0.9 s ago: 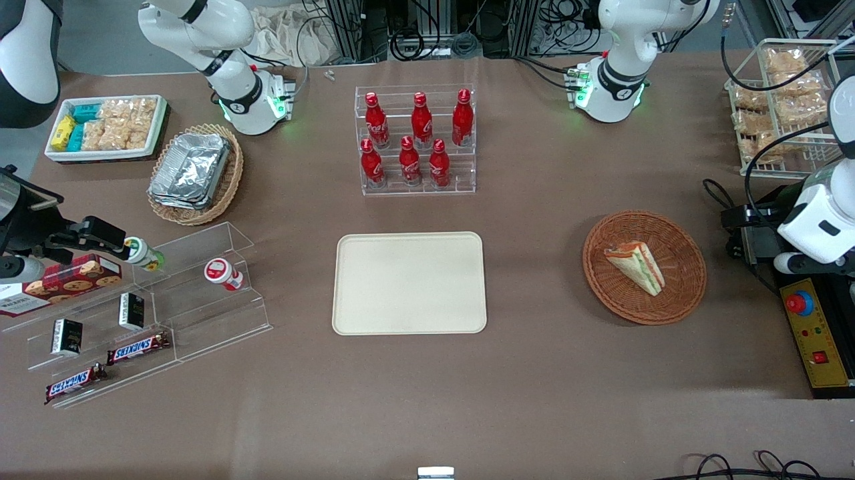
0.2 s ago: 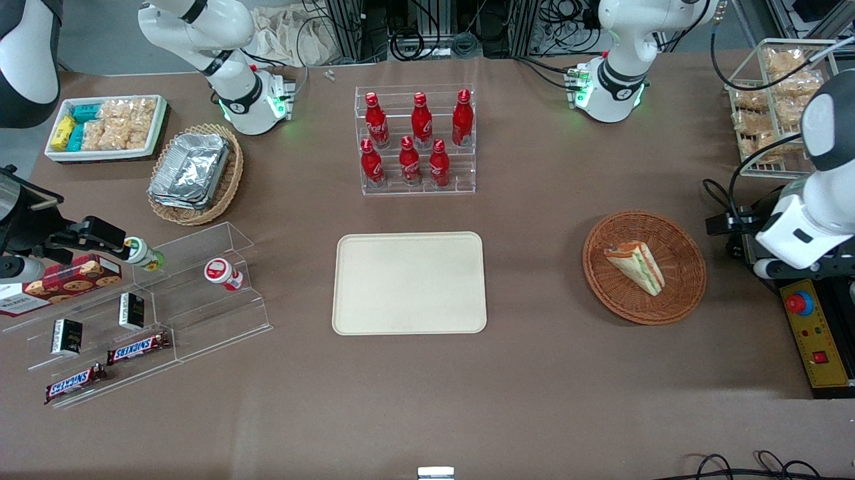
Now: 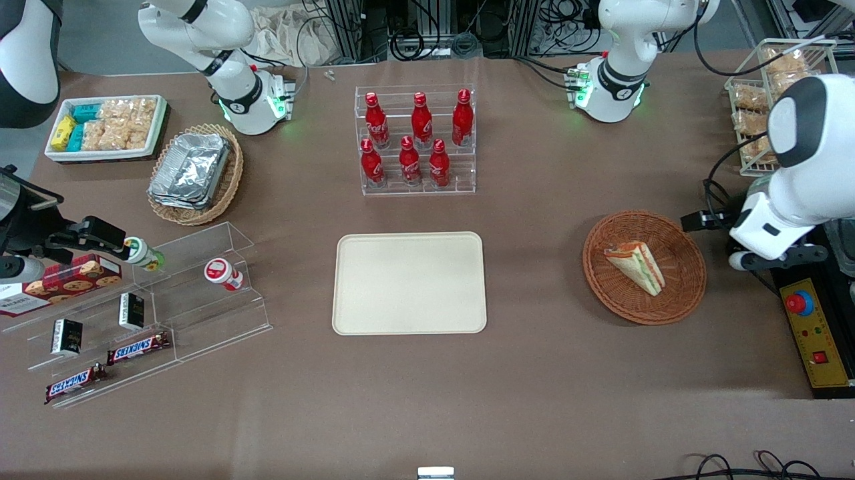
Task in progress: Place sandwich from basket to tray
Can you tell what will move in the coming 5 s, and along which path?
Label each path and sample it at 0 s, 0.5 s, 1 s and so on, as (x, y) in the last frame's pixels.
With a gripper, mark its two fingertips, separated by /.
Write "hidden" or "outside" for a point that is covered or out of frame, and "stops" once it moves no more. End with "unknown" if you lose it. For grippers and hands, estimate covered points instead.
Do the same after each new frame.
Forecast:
wrapped triangular sandwich: (637, 265) (637, 265) (637, 265) (637, 265) (638, 265) (643, 263) (675, 243) (669, 233) (587, 244) (514, 260) (477, 269)
gripper: (688, 229)/(735, 223) (647, 247)/(684, 234) (632, 264)/(663, 246) (624, 274)/(651, 252) (627, 270)/(646, 254) (638, 264)/(644, 258) (675, 241)/(681, 237) (669, 226)/(676, 223) (589, 224)/(595, 223) (499, 241)/(505, 241) (469, 256)/(475, 257)

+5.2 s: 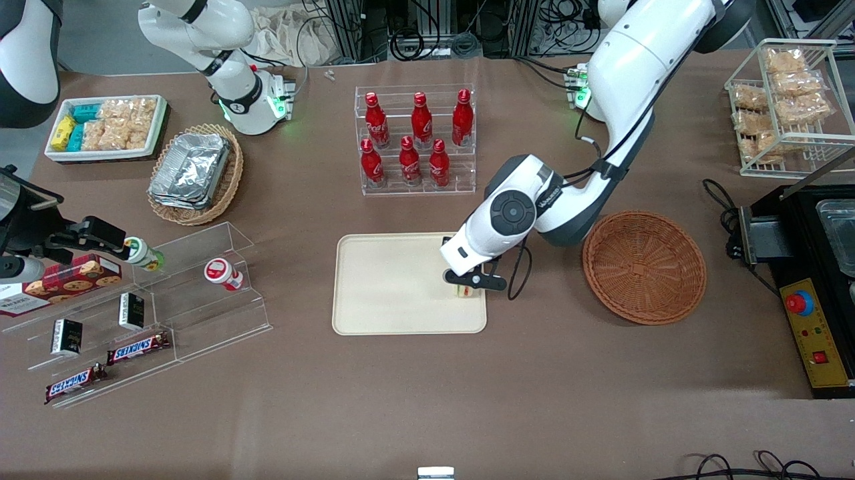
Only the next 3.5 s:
gripper: (461, 256)/(466, 257) (460, 264)/(469, 264) (460, 257)/(495, 257) (531, 235)/(576, 235) (633, 225)/(683, 229) (698, 209)/(752, 208) (706, 212)/(760, 210) (713, 212)/(766, 209)

